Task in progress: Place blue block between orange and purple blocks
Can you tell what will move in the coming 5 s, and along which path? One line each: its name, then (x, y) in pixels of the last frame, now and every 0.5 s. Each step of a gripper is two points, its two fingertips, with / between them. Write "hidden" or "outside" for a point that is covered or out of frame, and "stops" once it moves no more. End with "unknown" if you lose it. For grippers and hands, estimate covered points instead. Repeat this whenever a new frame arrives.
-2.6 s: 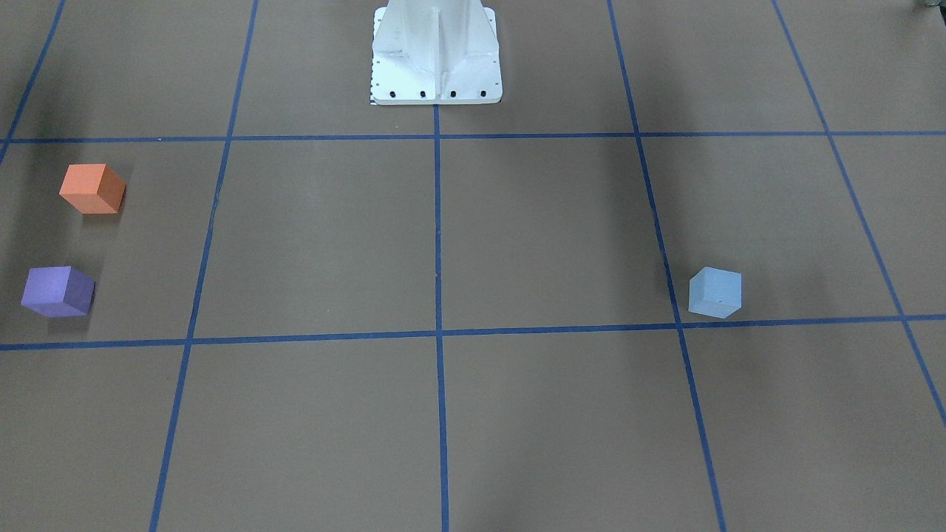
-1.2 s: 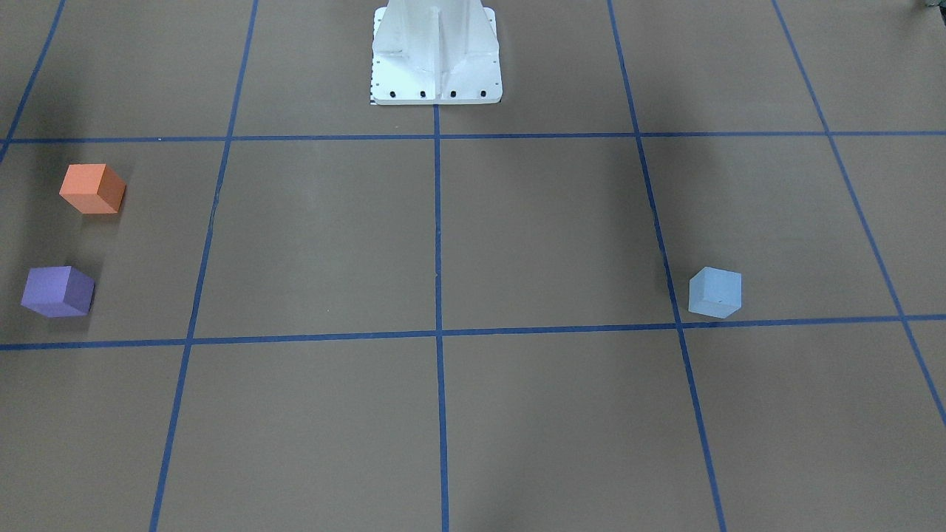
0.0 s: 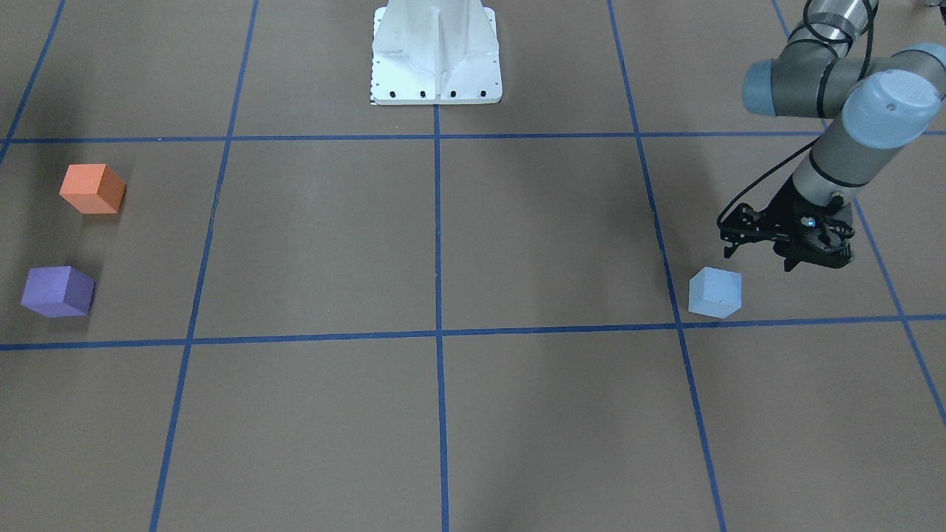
light blue block: (715, 293) (712, 291) (708, 289) (682, 283) (591, 261) (501, 240) (451, 236) (439, 251) stops
robot's left gripper: (787, 269)/(731, 256) (752, 295)/(699, 283) (739, 299)/(690, 288) (708, 284)/(677, 276) (628, 272)/(595, 270) (498, 232)/(465, 235) (454, 242)/(422, 246) (459, 247)/(413, 252) (499, 239)/(444, 238) (707, 259)/(647, 245) outside/(883, 237)
robot's right gripper: outside outside outside outside outside outside outside outside outside (2, 216)/outside (199, 223)/(139, 243)

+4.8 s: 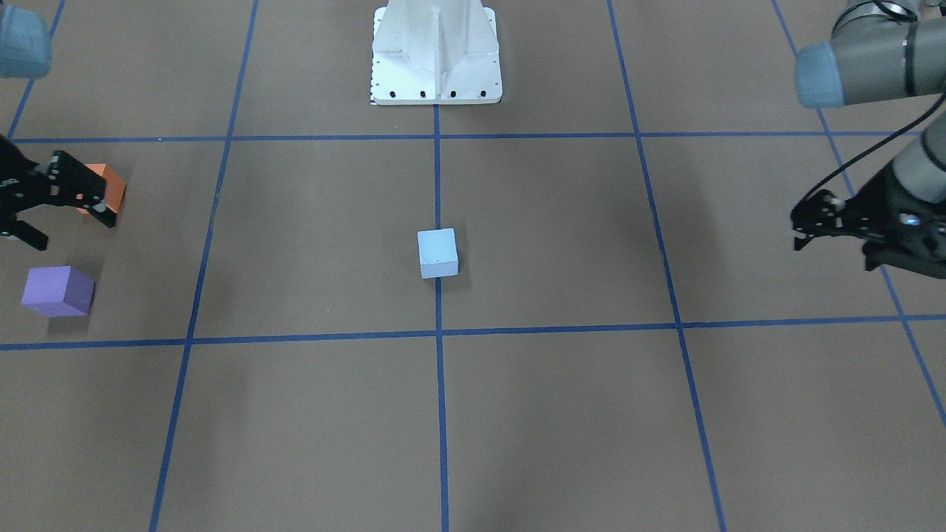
light blue block: (438, 253) (438, 253) (438, 253) (438, 253) (438, 253) (431, 252) (330, 242) (229, 232) (150, 231) (88, 237) (56, 241)
robot's left gripper: (860, 266)/(794, 247) outside outside outside outside stops
robot's right gripper: (113, 224)/(49, 245) (316, 213)/(259, 229) (425, 220)/(369, 232) (459, 243)/(406, 252) (462, 249)/(412, 257) (457, 255)/(419, 261) (422, 247)/(388, 253) (287, 229)/(248, 238) (137, 219)/(95, 223) (85, 229)/(46, 231) (80, 247)/(46, 247)

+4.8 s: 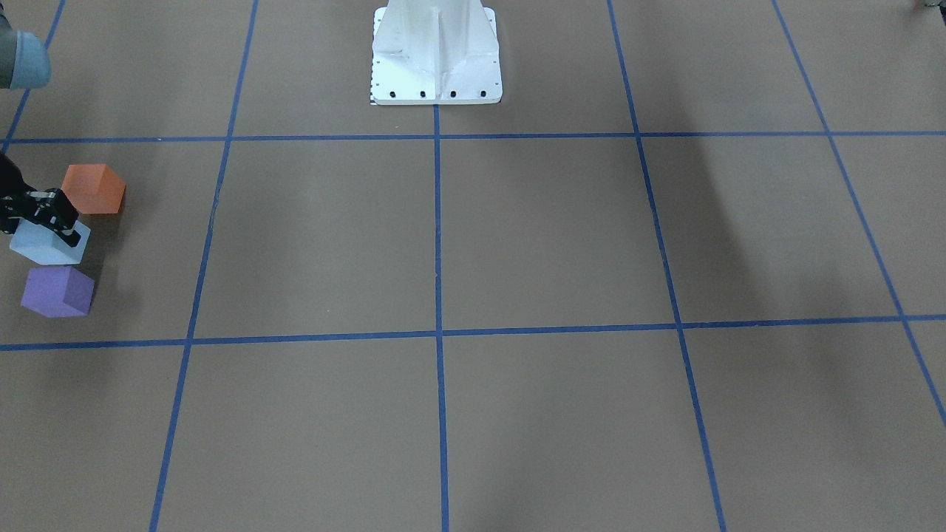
light blue block: (50, 241) (63, 242) (77, 243) stops
robot's right gripper: (79, 243)/(43, 244) (90, 248)/(57, 247) (106, 248)/(72, 247) (106, 242)/(53, 243) (54, 236)/outside outside outside outside stops

